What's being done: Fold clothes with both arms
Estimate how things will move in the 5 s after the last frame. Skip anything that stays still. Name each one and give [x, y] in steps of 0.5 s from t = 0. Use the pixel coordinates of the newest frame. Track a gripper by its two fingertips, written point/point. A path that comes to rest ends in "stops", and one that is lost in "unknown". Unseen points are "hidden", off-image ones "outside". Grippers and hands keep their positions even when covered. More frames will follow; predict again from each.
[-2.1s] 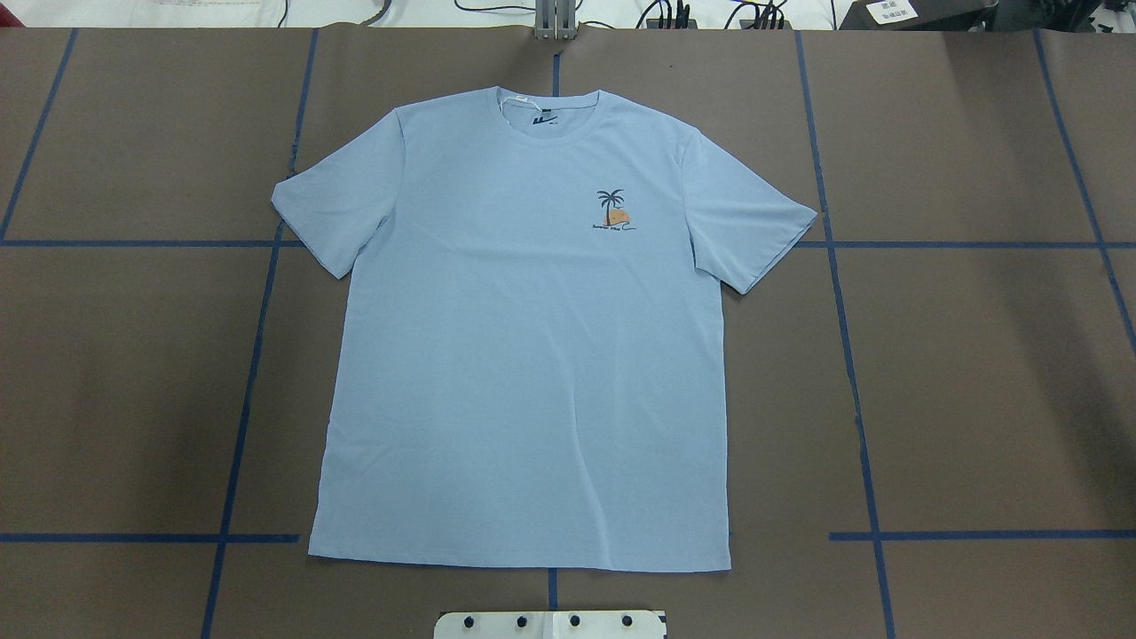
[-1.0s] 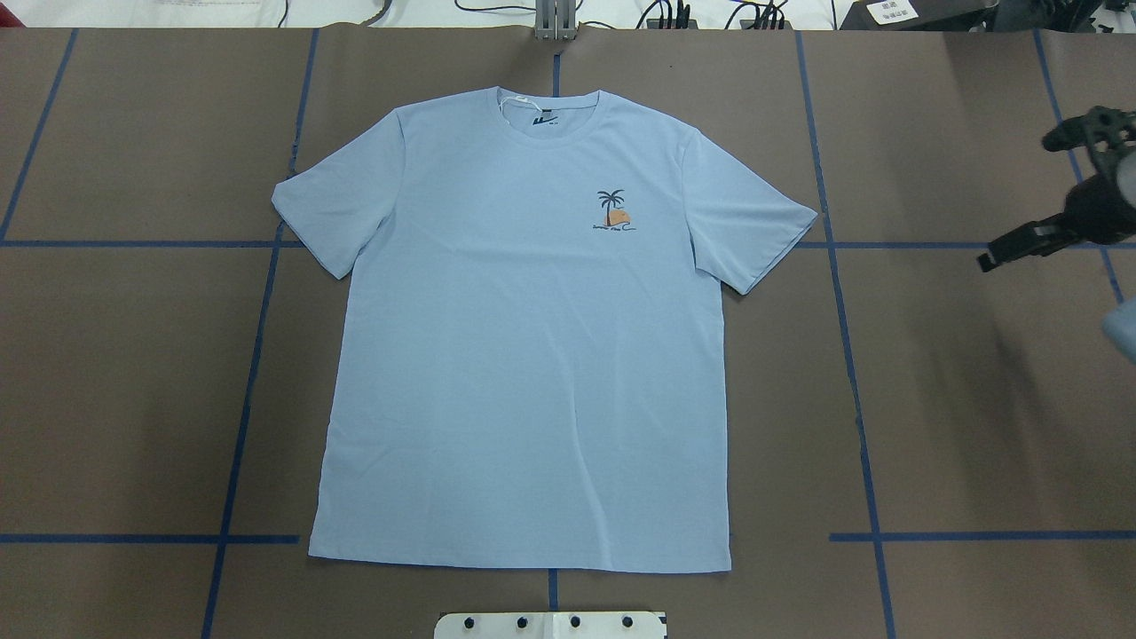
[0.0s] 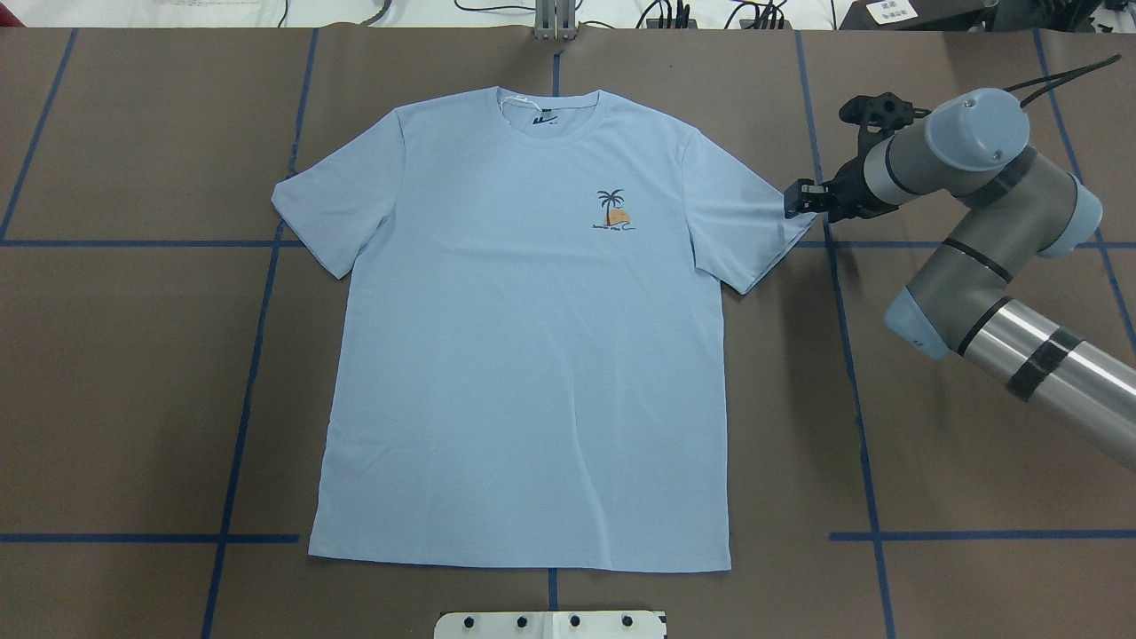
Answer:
robot's left gripper: outside outside outside outside outside [128, 171]/[184, 163] [211, 173]/[266, 168] [239, 180]/[284, 177] [273, 194]/[292, 193] [284, 196]/[288, 196] [322, 175]/[323, 175]
robot's right gripper: [786, 213]/[832, 218] [802, 214]/[803, 214] [693, 193]/[694, 193] [630, 167]/[631, 168] [556, 171]/[592, 191] [509, 189]/[561, 227] [517, 238]/[570, 280] [607, 247]/[656, 291] [650, 222]/[697, 268] [655, 215]/[701, 261] [679, 191]/[723, 239]

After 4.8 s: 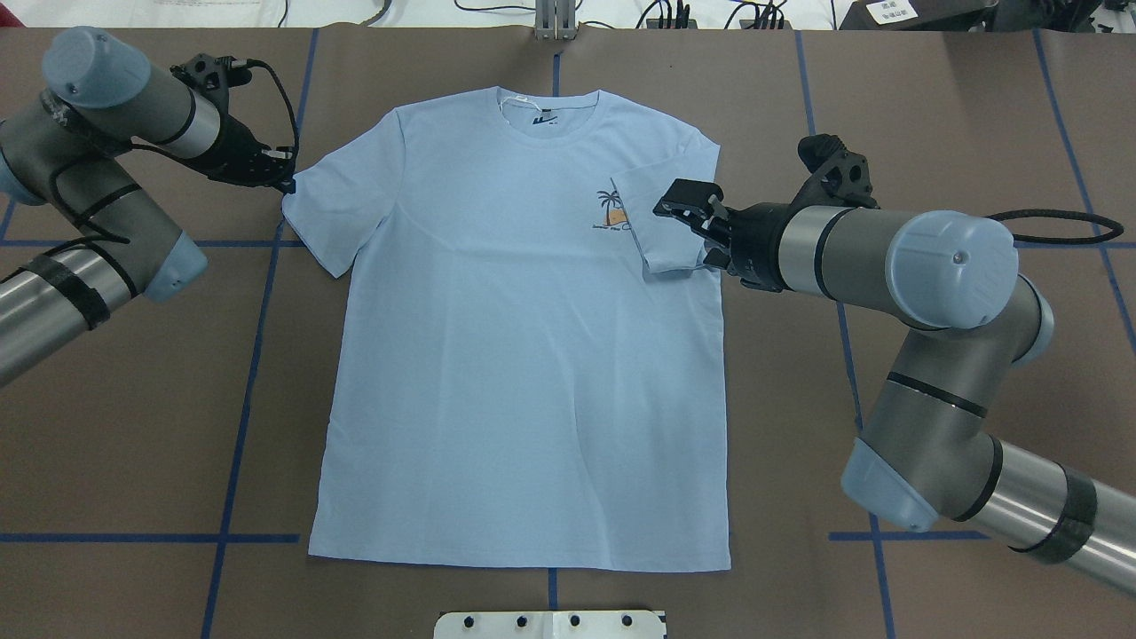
robot's left gripper: [295, 190]/[296, 189] [376, 173]/[376, 172] [424, 161]/[426, 161] [458, 203]/[491, 185] [420, 249]/[467, 222] [392, 263]/[441, 235] [389, 264]/[438, 234] stops
robot's right gripper: [661, 207]/[707, 254] [703, 180]/[748, 226] [715, 180]/[761, 223] [692, 220]/[740, 261] [652, 337]/[705, 378] [684, 449]/[743, 491] [693, 494]/[753, 538] [707, 529]/[769, 575] [710, 547]/[768, 590] [710, 554]/[763, 592] [701, 549]/[744, 581]

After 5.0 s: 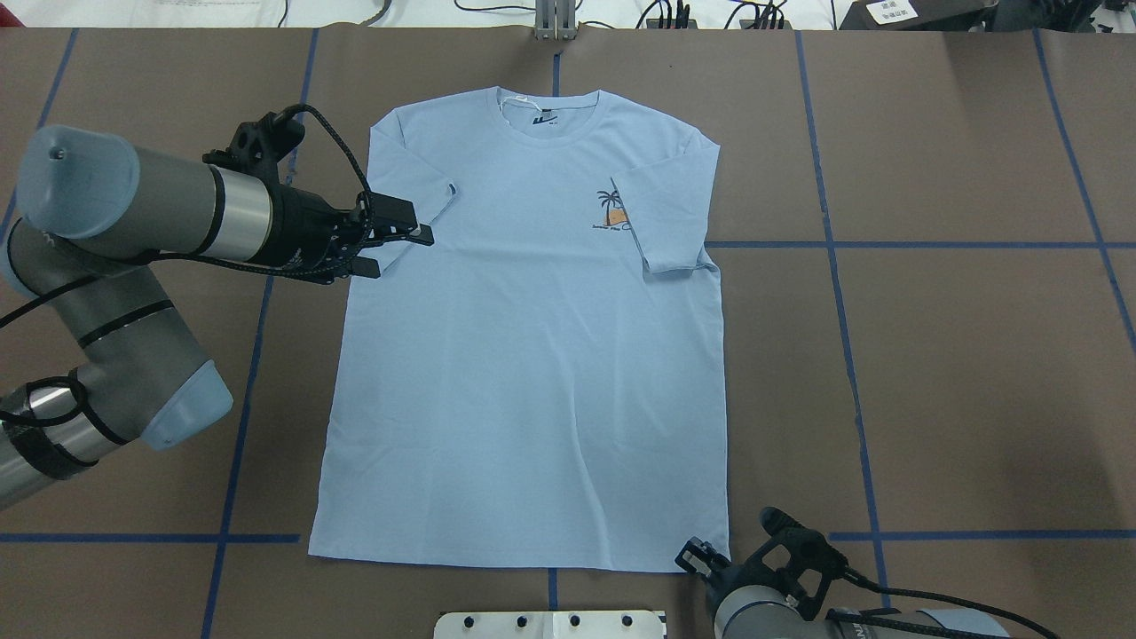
light blue T-shirt: [534, 335] [534, 335] [534, 335] [534, 335] [534, 335] [534, 335] [534, 335] [534, 335] [535, 335] [535, 324] [536, 300]
robot's left gripper: [382, 268]/[431, 237] [381, 268]/[431, 238] [377, 274]/[426, 239] [323, 367]/[372, 325] [313, 486]/[366, 445] [312, 542]/[355, 513] [305, 564]/[347, 538] [319, 556]/[334, 547] [349, 551]/[350, 550] [389, 503]/[390, 503] [392, 451]/[393, 451]
robot's right gripper: [702, 549]/[742, 579] [713, 551]/[728, 562] [714, 555]/[714, 555] [704, 549]/[705, 549] [703, 551]/[704, 552] [703, 548]/[704, 549] [703, 546]/[704, 547] [704, 545]/[704, 546] [704, 539]/[705, 539] [702, 489]/[703, 489] [711, 422]/[712, 423]

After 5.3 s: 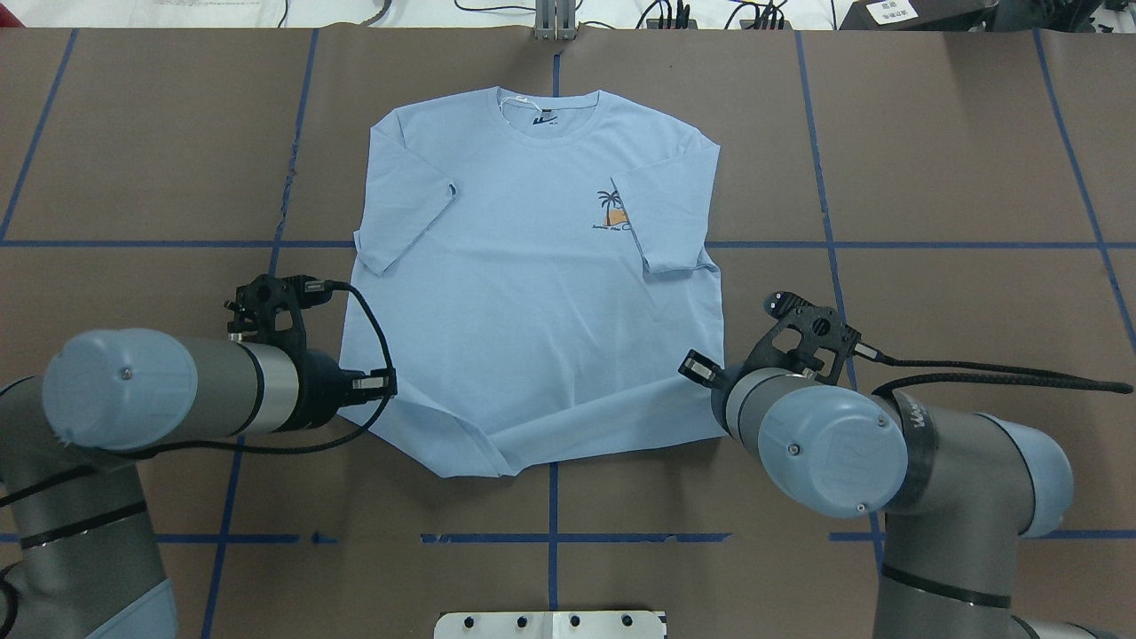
light blue T-shirt: [538, 280] [538, 257] [538, 237] [538, 218] [538, 216] [537, 212] [536, 208] stops
robot's left gripper: [390, 393]/[391, 393] [392, 294]/[393, 294] [365, 189]/[366, 188] [364, 148]/[365, 148] [370, 142]/[370, 142] [370, 134]/[371, 134] [369, 132]/[370, 131] [365, 129]/[366, 129] [353, 113]/[360, 110] [338, 102]/[362, 90] [333, 116]/[359, 102]
robot's right gripper: [717, 383]/[719, 383] [732, 295]/[733, 295] [731, 213]/[732, 214] [732, 180]/[732, 180] [724, 171]/[725, 171] [719, 151]/[720, 152] [715, 136]/[716, 137] [717, 140]/[718, 140] [704, 132]/[720, 139] [680, 122]/[730, 147] [700, 206]/[754, 243]

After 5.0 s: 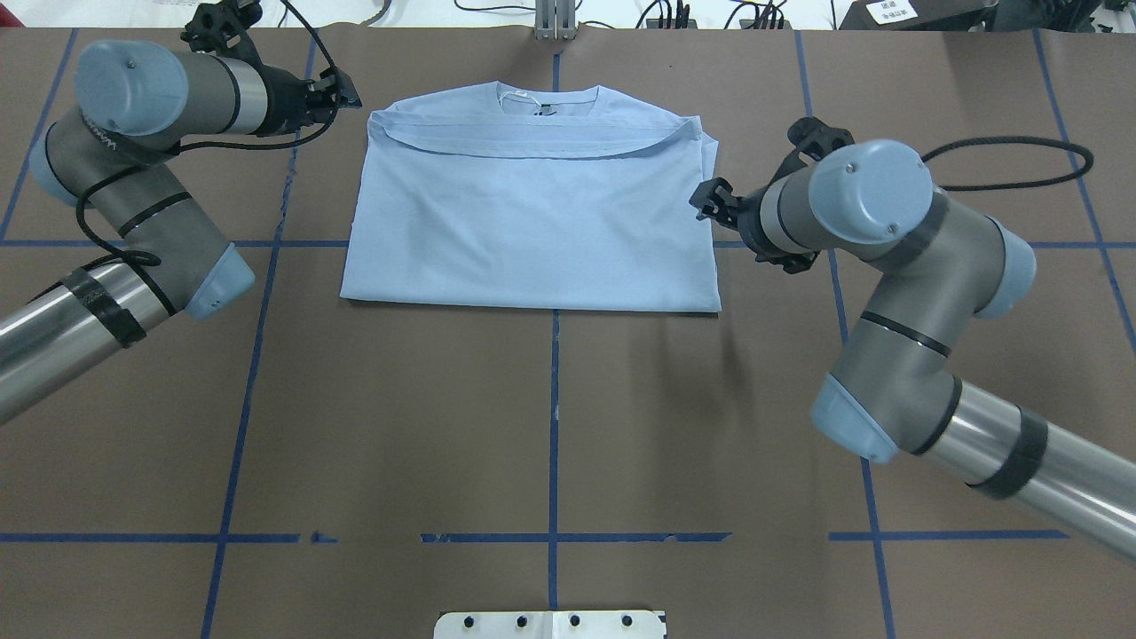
light blue T-shirt: [534, 202] [534, 202] [534, 202] [534, 202] [534, 202] [534, 202] [540, 209] [587, 269] [625, 332] [650, 398] [664, 433]
robot's left gripper: [332, 117]/[358, 102] [325, 126]/[352, 112] [326, 128]/[353, 114] [326, 129]/[352, 115] [326, 128]/[353, 114] [328, 127]/[356, 112] [329, 128]/[359, 112] [333, 127]/[363, 110] [383, 159]/[413, 140] [437, 206]/[466, 185] [436, 301]/[472, 270]
robot's right gripper: [704, 215]/[757, 253] [716, 273]/[762, 313] [695, 267]/[739, 305] [697, 271]/[737, 306] [698, 282]/[725, 304] [708, 293]/[708, 293] [717, 303]/[717, 303] [756, 411]/[756, 412] [777, 580]/[778, 580] outside [743, 522]/[816, 561]

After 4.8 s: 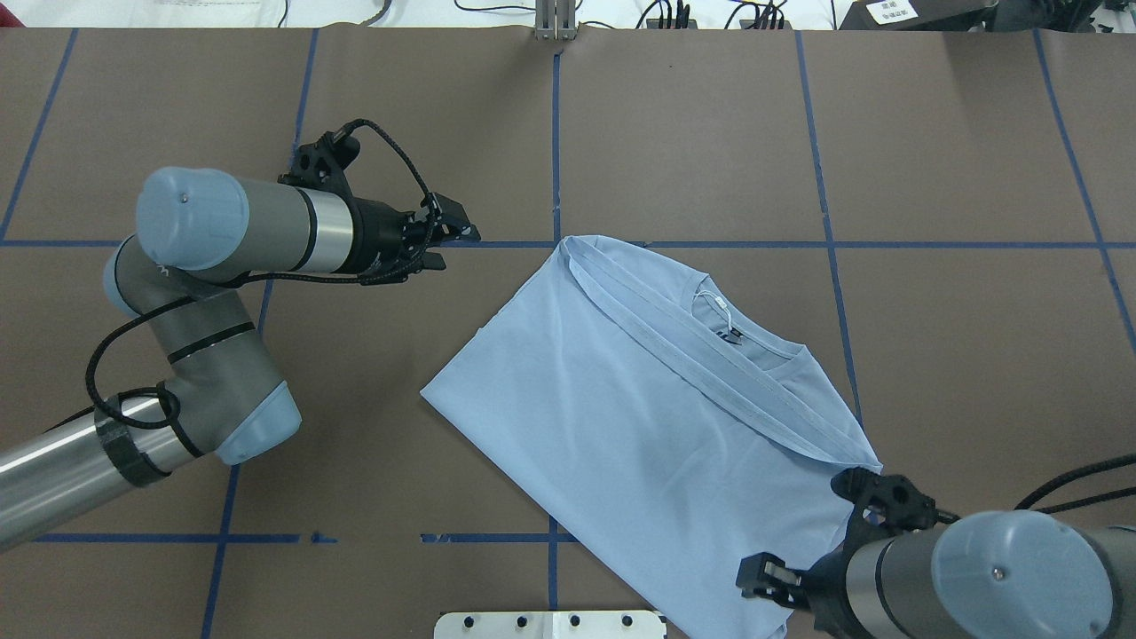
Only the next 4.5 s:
light blue T-shirt: [664, 433] [664, 433] [664, 433] [664, 433] [664, 433] [664, 433] [664, 433] [664, 433] [601, 392] [561, 341]
robot's left gripper: [445, 258]/[476, 233] [432, 333]/[468, 301] [436, 381]/[471, 351] [428, 399]/[462, 370] [426, 403]/[459, 375] [424, 404]/[456, 377] [437, 394]/[445, 388] [434, 376]/[435, 375] [396, 290]/[397, 289] [426, 168]/[427, 167]
robot's right gripper: [751, 595]/[810, 622] [713, 436]/[778, 478] [701, 379]/[762, 424] [703, 376]/[763, 421] [703, 376]/[763, 420] [695, 373]/[755, 418] [693, 373]/[752, 417] [686, 366]/[745, 411] [666, 355]/[724, 401] [653, 348]/[710, 394]

